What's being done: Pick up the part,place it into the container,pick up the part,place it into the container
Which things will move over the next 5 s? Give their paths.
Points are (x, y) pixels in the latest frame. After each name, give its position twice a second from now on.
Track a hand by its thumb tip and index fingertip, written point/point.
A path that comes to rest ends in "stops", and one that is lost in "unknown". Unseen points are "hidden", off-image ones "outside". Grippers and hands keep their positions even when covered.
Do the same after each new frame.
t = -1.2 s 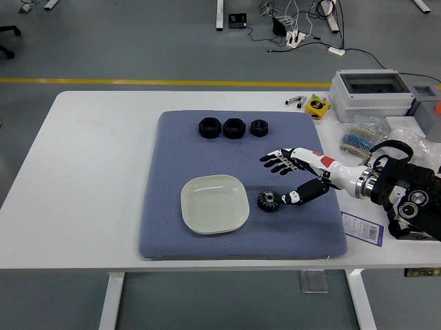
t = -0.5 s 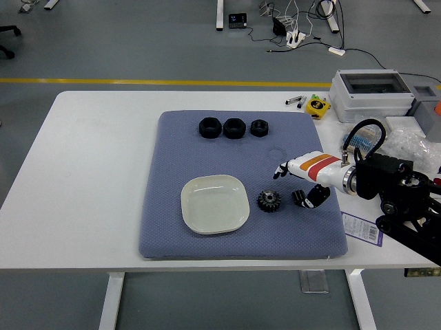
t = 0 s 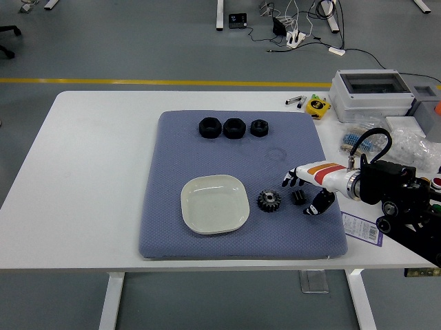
small black gear: (298, 197) (298, 197) (300, 197) (299, 196) (286, 191) (243, 191) (210, 199) (205, 197) stops
white and black robot hand: (303, 212)/(283, 185) (300, 210)/(288, 190) (297, 201)/(294, 194) (295, 199)/(292, 192) (283, 196)/(280, 188) (241, 196)/(237, 187) (211, 210)/(200, 181) (226, 214)/(207, 161) (264, 203)/(247, 162) (270, 215)/(258, 180) (271, 215)/(264, 189)

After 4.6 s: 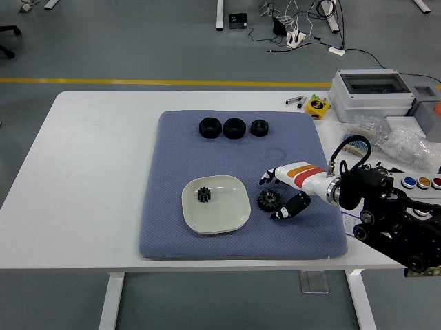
large black gear: (269, 201) (269, 201) (272, 199) (262, 179) (234, 191) (212, 210) (205, 219) stops
white and black robot hand: (271, 217)/(260, 183) (271, 214)/(265, 190) (273, 210)/(269, 188) (263, 192)/(261, 168) (236, 205)/(232, 180) (214, 222)/(209, 197) (212, 223)/(201, 192) (208, 185)/(207, 153) (282, 135)/(250, 106) (319, 137)/(294, 105) (333, 144)/(316, 115)

